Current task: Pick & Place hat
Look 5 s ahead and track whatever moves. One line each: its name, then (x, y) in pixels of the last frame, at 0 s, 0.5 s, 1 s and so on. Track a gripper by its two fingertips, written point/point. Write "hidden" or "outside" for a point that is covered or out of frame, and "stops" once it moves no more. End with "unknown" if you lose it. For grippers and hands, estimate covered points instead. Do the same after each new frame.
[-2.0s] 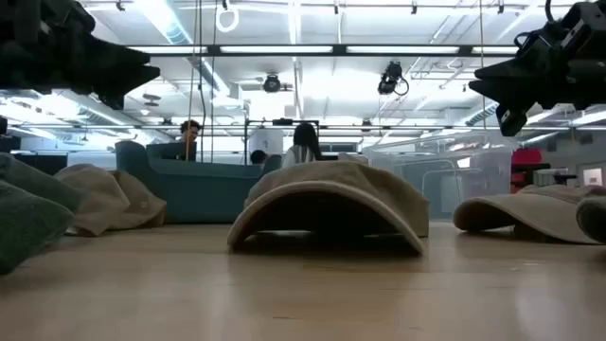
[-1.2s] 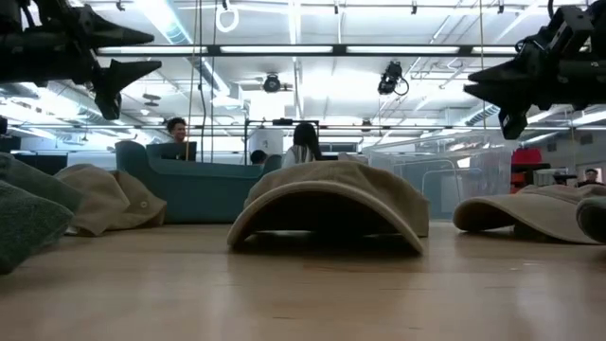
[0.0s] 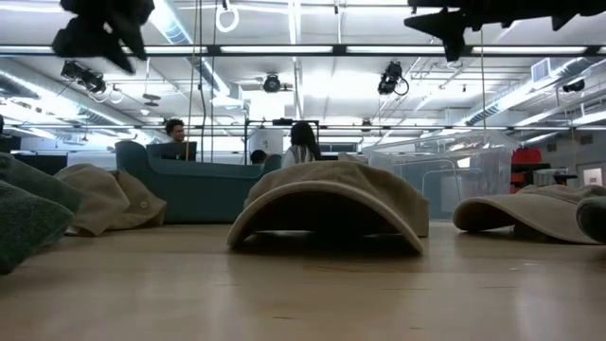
tan baseball cap: (104, 200) (104, 200) (105, 203) (116, 203) (156, 139) (210, 100) (196, 123) (196, 160) (199, 169) (201, 176) (202, 176)
robot's left gripper: (132, 78)/(143, 65) (73, 143)/(102, 141) (62, 187)/(95, 190) (82, 197)/(84, 197) (143, 120)/(144, 120) (192, 87)/(192, 87) (183, 105)/(183, 105) (179, 143)/(180, 143) (171, 168)/(173, 168) (159, 170)/(171, 175) (222, 141)/(231, 142)
robot's right gripper: (407, 6)/(403, 25) (397, 23)/(394, 41) stops

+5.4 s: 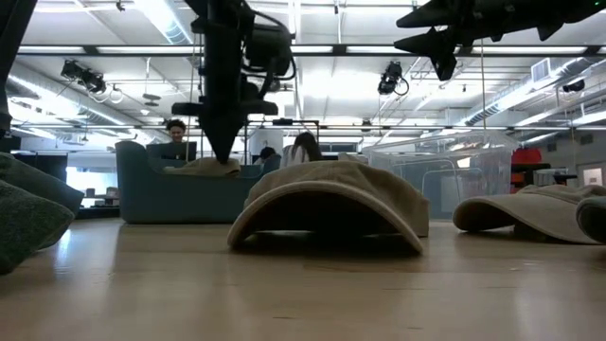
tan baseball cap: (329, 206) (329, 206) (329, 206) (329, 206) (329, 206) (329, 207) (305, 170) (264, 111) (250, 109) (235, 115) (218, 133)
robot's left gripper: (223, 163)/(223, 163) (219, 174)/(219, 174) (243, 146)/(243, 145) (269, 94)/(272, 86) (294, 117)/(298, 97) (300, 204)/(298, 197) (277, 176)/(277, 175) (233, 58)/(232, 58) (225, 75)/(225, 75) (177, 104)/(177, 104) (178, 128)/(178, 128)
robot's right gripper: (398, 26)/(395, 46) (400, 35)/(397, 54) (400, 36)/(398, 55) (417, 16)/(407, 40) (424, 42)/(412, 66) (424, 43)/(412, 67) (424, 42)/(412, 67) (424, 42)/(412, 67) (420, 46)/(409, 69) (418, 47)/(408, 71) (408, 54)/(401, 75)

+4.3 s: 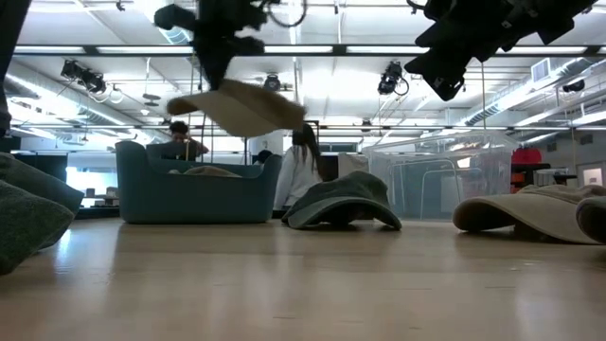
tan baseball cap: (241, 108) (225, 126) (209, 144) (200, 159) (202, 170) stops
tan baseball cap: (541, 215) (541, 215) (541, 215) (541, 215) (541, 215) (541, 215) (541, 215) (541, 215) (540, 215) (534, 216) (450, 155)
blue plastic bin: (197, 187) (196, 187) (196, 187) (190, 187) (179, 187) stops
robot's left gripper: (212, 90)/(212, 89) (186, 114)/(186, 114) (167, 138)/(167, 138) (152, 157)/(151, 157) (171, 167)/(164, 169) (170, 151)/(159, 153) (239, 79)/(239, 76) (271, 56)/(275, 48) (276, 65)/(280, 57) (276, 67)/(280, 59) (276, 53)/(281, 42)
robot's right gripper: (420, 46)/(409, 69) (409, 53)/(402, 74) (406, 57)/(399, 76) (403, 60)/(398, 79) (404, 62)/(399, 80) (405, 62)/(399, 80) (411, 62)/(404, 82) (513, 164)/(523, 176) (536, 188)/(556, 196) (532, 205)/(538, 208) (437, 121)/(437, 122)

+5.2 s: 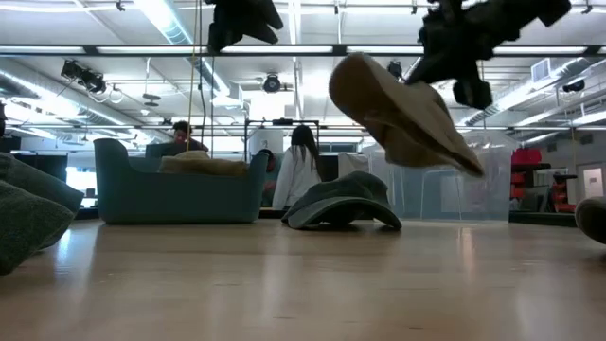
tan baseball cap: (403, 116) (375, 95) (373, 86) (369, 80) (365, 79) (360, 77) (345, 81) (288, 87) (207, 93) (214, 140) (226, 132)
robot's left gripper: (276, 43)/(280, 31) (293, 47)/(301, 34) (303, 54)/(312, 42) (303, 56)/(312, 44) (296, 65)/(305, 55) (304, 61)/(312, 51) (318, 42)/(319, 40) (256, 45)/(257, 44) (191, 46)/(192, 46) (197, 104)/(198, 103) (208, 97)/(209, 96)
robot's right gripper: (408, 85)/(408, 86) (371, 62)/(371, 62) (361, 48)/(361, 48) (365, 57)/(365, 58) (365, 58)/(365, 59) (359, 44)/(359, 44) (359, 44)/(360, 46) (362, 31)/(366, 45) (363, 33)/(367, 48) stops

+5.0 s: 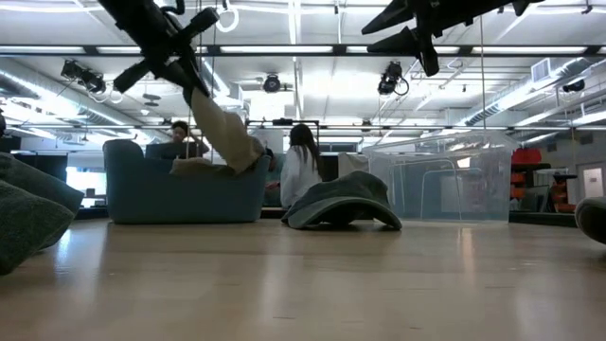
tan baseball cap: (226, 132) (210, 147) (199, 155) (195, 159) (197, 159) (199, 166) (203, 176) (205, 171) stops
robot's left gripper: (208, 97)/(209, 96) (186, 112)/(188, 111) (172, 128)/(183, 123) (154, 91)/(170, 85) (180, 105)/(181, 105) (193, 161)/(193, 161) (198, 188)/(198, 188) (244, 104)/(245, 104) (251, 85)/(262, 74) (261, 78)/(272, 67) (265, 76)/(275, 64)
robot's right gripper: (363, 34)/(368, 50) (364, 38)/(369, 54) (364, 38)/(369, 54) (363, 33)/(367, 49) (363, 32)/(367, 48) (364, 34)/(368, 50) (365, 36)/(369, 52) (365, 33)/(368, 49) (371, 34)/(373, 52) (342, 51)/(342, 71) (334, 152)/(332, 155)

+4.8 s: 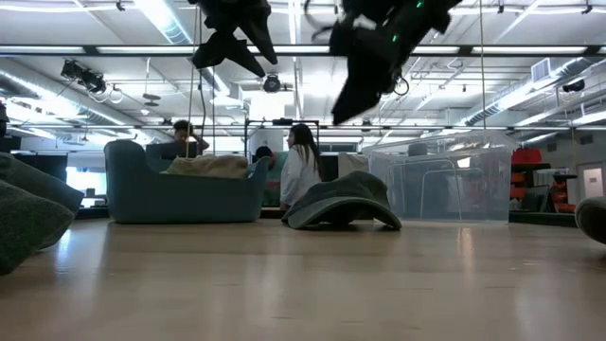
dark green baseball cap: (342, 202) (349, 205) (356, 197) (369, 134) (415, 93) (438, 114) (430, 153) (425, 173) (424, 179) (423, 185) (423, 185)
robot's left gripper: (264, 76)/(275, 65) (265, 76)/(275, 64) (265, 76)/(275, 64) (265, 71)/(275, 59) (266, 64)/(276, 50) stops
robot's right gripper: (335, 112)/(335, 122) (339, 191)/(340, 189) (353, 196)/(353, 197) (354, 115)/(354, 115) (404, 62)/(405, 62) (416, 107)/(416, 106) (405, 153)/(405, 152) (402, 169)/(403, 168) (419, 168)/(419, 162) (419, 133)/(421, 130) outside/(468, 4)

